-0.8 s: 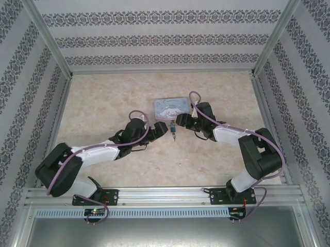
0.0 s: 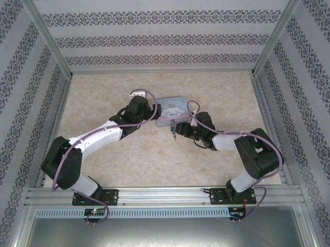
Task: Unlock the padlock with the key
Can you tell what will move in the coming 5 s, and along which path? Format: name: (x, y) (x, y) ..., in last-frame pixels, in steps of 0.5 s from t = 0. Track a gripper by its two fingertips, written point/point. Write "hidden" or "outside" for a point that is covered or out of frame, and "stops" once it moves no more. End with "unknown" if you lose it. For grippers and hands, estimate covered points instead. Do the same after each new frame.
small blue padlock with key: (173, 130) (173, 129) (173, 129) (173, 129) (172, 129) (173, 129) (175, 129) (177, 126) (179, 124) (181, 123) (183, 121)
robot's left gripper: (139, 107)/(157, 107) (140, 100)/(158, 100) (143, 104)/(161, 104) (144, 105)/(161, 106) (141, 109)/(158, 110) (141, 112)/(158, 113) (143, 114)/(161, 114) (145, 115)/(162, 115) stops
robot's right gripper: (176, 127)/(182, 129) (174, 130)/(179, 131) (171, 129)/(176, 130) (173, 130)/(173, 130) (173, 130)/(173, 130) (174, 129)/(175, 129) (176, 129)/(176, 129) (178, 127)/(178, 127) (181, 124)/(182, 124) (183, 123)/(183, 123) (185, 120)/(185, 120)

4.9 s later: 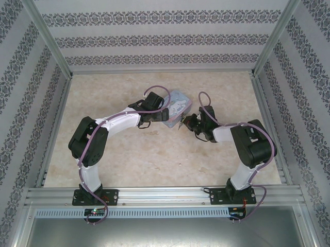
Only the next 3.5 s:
small blue padlock with key: (182, 121) (187, 119) (192, 116) (162, 137) (148, 147) stops
robot's left gripper: (147, 116)/(164, 115) (147, 116)/(164, 115) (147, 116)/(165, 115) (142, 112)/(160, 111) (124, 106)/(142, 103) (123, 108)/(141, 105) (104, 105)/(124, 103) (90, 111)/(109, 110)
robot's right gripper: (184, 121)/(184, 121) (187, 117)/(187, 117) (192, 117)/(192, 118) (165, 141)/(165, 141) (146, 147)/(146, 148) (151, 142)/(159, 147) (185, 108)/(198, 115) (222, 105)/(240, 113)

